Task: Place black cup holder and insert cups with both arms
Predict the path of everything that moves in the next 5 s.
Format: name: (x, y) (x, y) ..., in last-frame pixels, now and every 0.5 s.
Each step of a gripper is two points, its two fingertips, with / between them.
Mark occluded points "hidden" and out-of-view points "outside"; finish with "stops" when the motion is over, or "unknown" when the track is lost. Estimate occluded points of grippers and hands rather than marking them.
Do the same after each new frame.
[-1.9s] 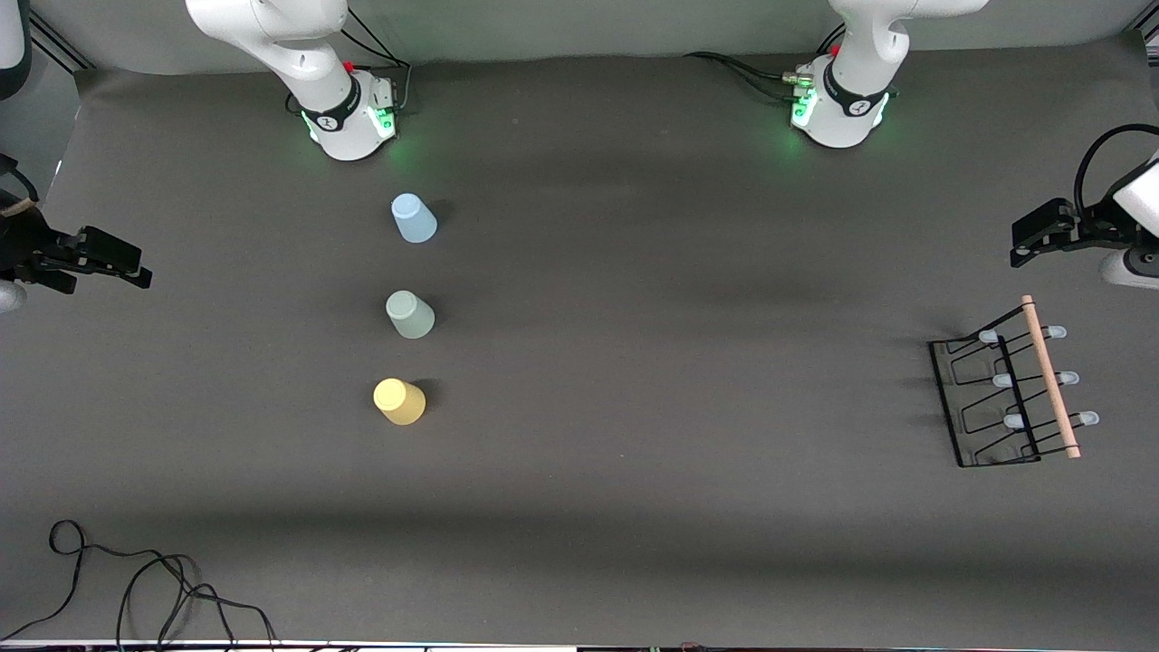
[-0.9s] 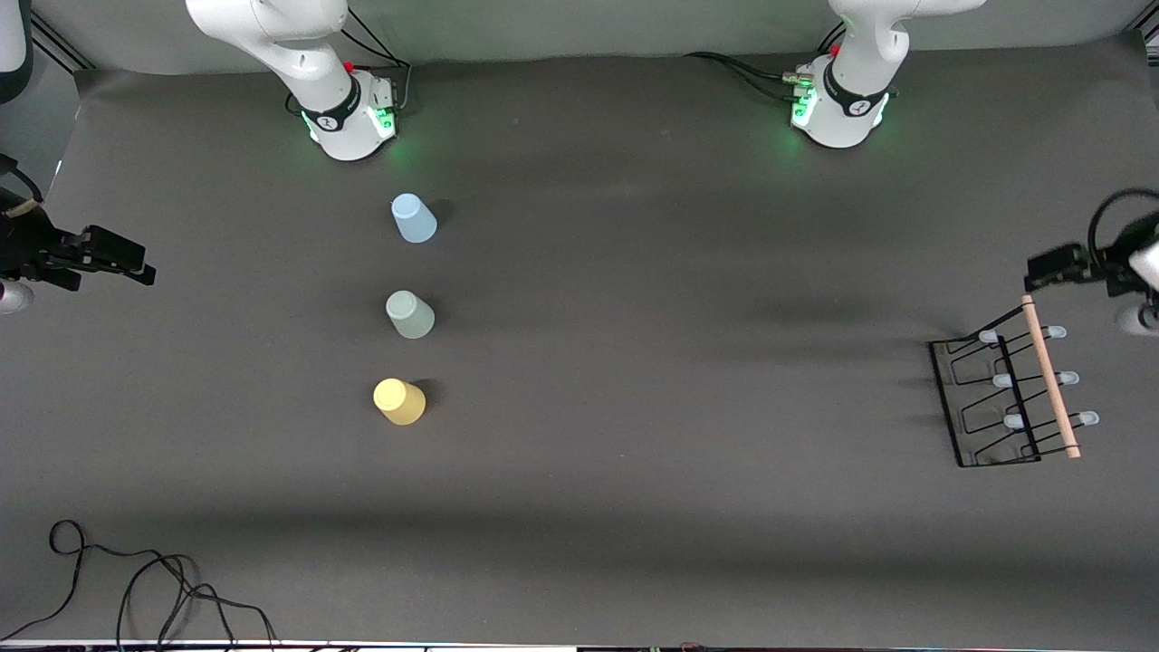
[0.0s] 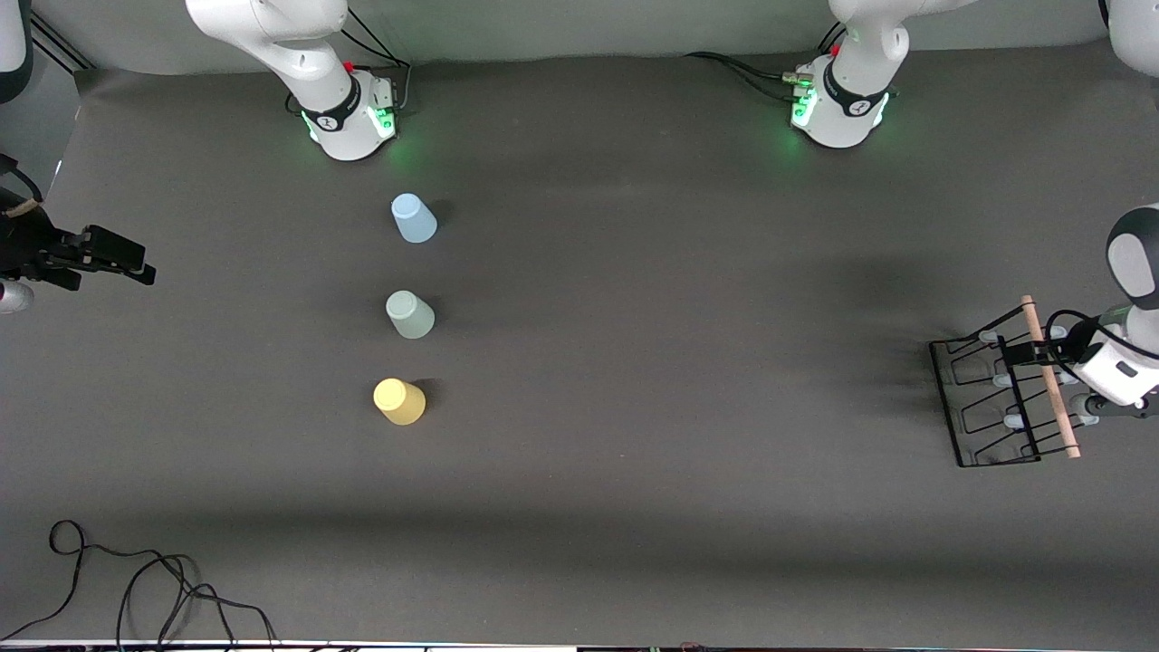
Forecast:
black wire cup holder with wooden handle: (1007, 386) (1003, 384) (992, 380) (888, 374) (745, 360) (634, 344) (579, 320) (541, 306) stops
robot's left gripper: (1011, 360)/(1068, 357) (1017, 356)/(1037, 355) (1012, 351)/(1023, 351) (913, 341)/(924, 342) (747, 316)/(757, 317) (624, 306)/(633, 306) (562, 281)/(571, 281) (523, 269)/(532, 269) (518, 270)/(527, 271) (495, 274)/(538, 276) (611, 295)/(674, 290)
robot's right gripper: (81, 283)/(150, 278) (82, 283)/(151, 278) (82, 283)/(151, 278) (81, 283)/(149, 278) (79, 282)/(147, 278) (76, 279)/(144, 275) (75, 278)/(143, 275) (77, 278)/(145, 275) (118, 273)/(183, 277) (230, 279)/(288, 287) (302, 280)/(352, 291)

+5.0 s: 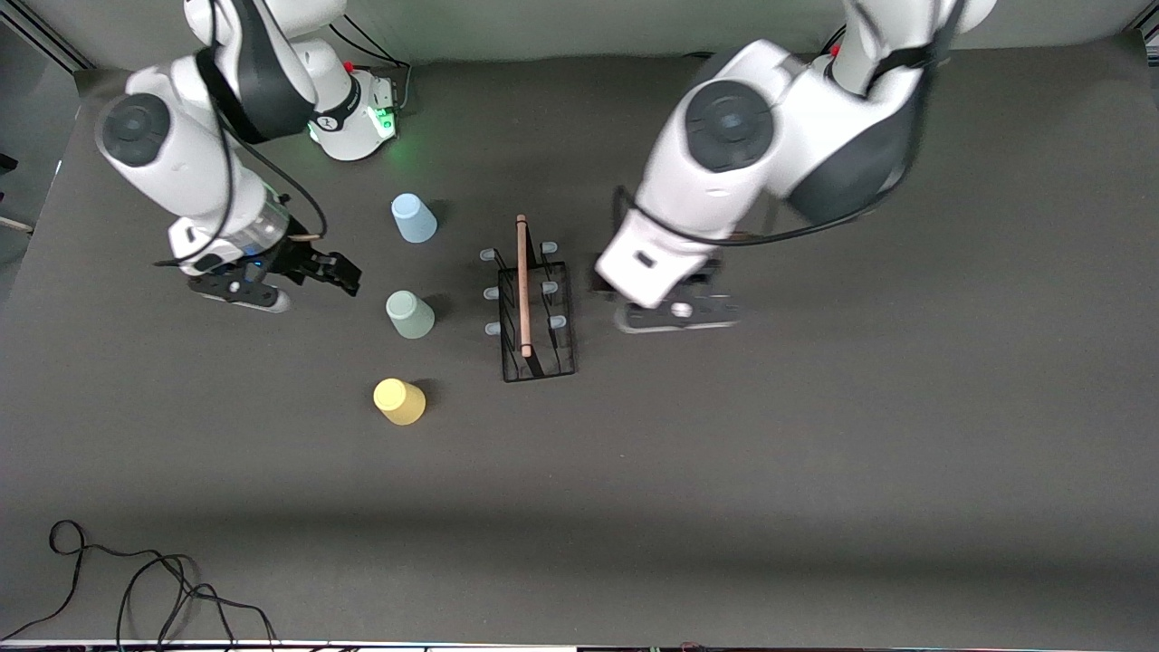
pale green cup: (409, 313) (409, 313) (409, 313) (409, 313) (409, 313) (408, 313) (412, 312) (401, 282) (458, 240) (485, 251) (490, 261)
robot's left gripper: (613, 296)/(677, 291) (827, 327)/(896, 317) (941, 283)/(1015, 284) (985, 270)/(1061, 273) (964, 271)/(1037, 275) (962, 259)/(1036, 263) (970, 253)/(1044, 258) (971, 247)/(1046, 252) stops
robot's right gripper: (303, 280)/(352, 291) (332, 294)/(377, 305) (370, 310)/(412, 320) (377, 308)/(418, 320) (378, 307)/(418, 320) (381, 306)/(419, 319) (395, 308)/(424, 316) (382, 278)/(415, 286) (442, 228)/(474, 240) (469, 243)/(499, 255) (465, 245)/(506, 262)

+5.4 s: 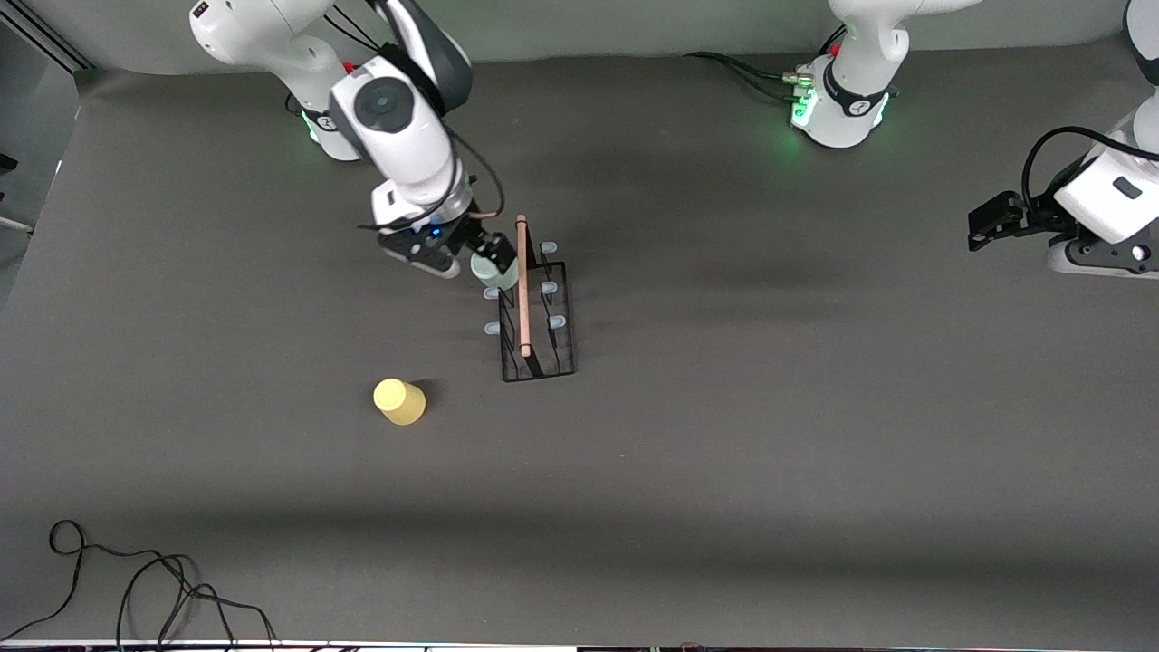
yellow cup: (398, 400) (398, 400) (398, 400) (398, 400) (399, 401) (404, 400) (434, 372) (465, 344) (489, 333) (498, 337) (498, 336)
robot's right gripper: (458, 252)/(502, 270) (370, 307)/(416, 322) (358, 370)/(400, 385) (372, 397)/(414, 412) (380, 394)/(421, 408) (387, 396)/(420, 405) (407, 357)/(441, 368) (465, 319)/(500, 332) (477, 319)/(511, 331) (468, 320)/(513, 336) (340, 282)/(399, 295)

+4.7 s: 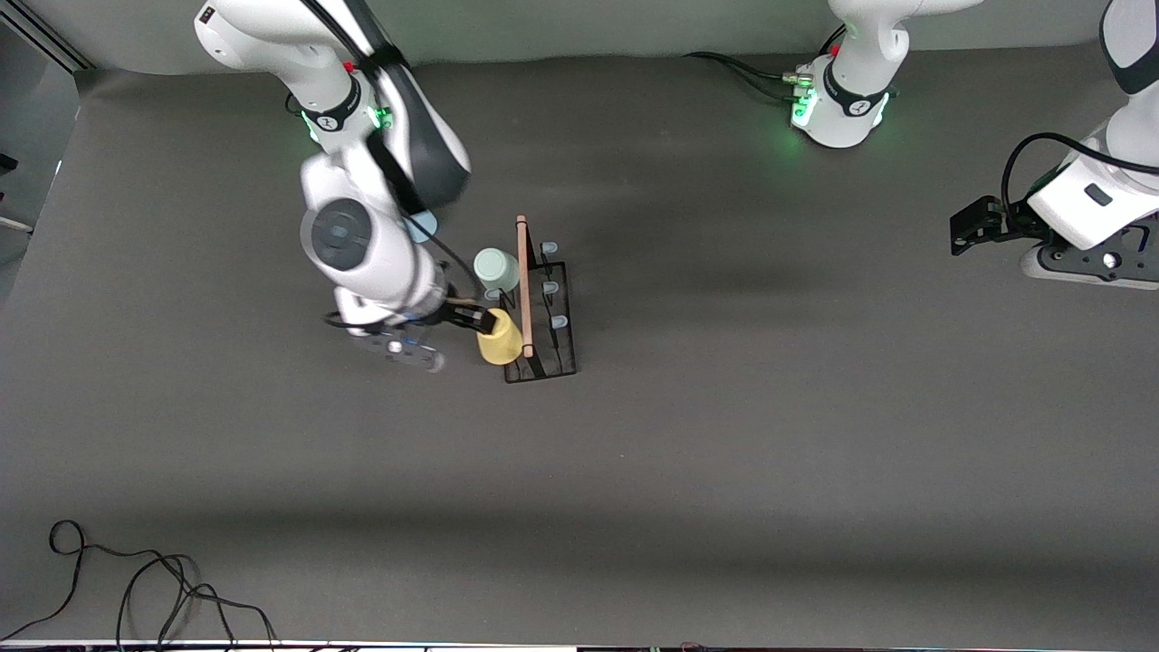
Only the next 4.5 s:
robot's right gripper: (430, 311)/(480, 327) (259, 264)/(323, 272) (166, 258)/(238, 265) (127, 265)/(196, 271) (108, 255)/(177, 259) (107, 255)/(177, 252) (108, 254)/(178, 252) (108, 257)/(178, 254) (104, 259)/(174, 257) (86, 268)/(159, 266)

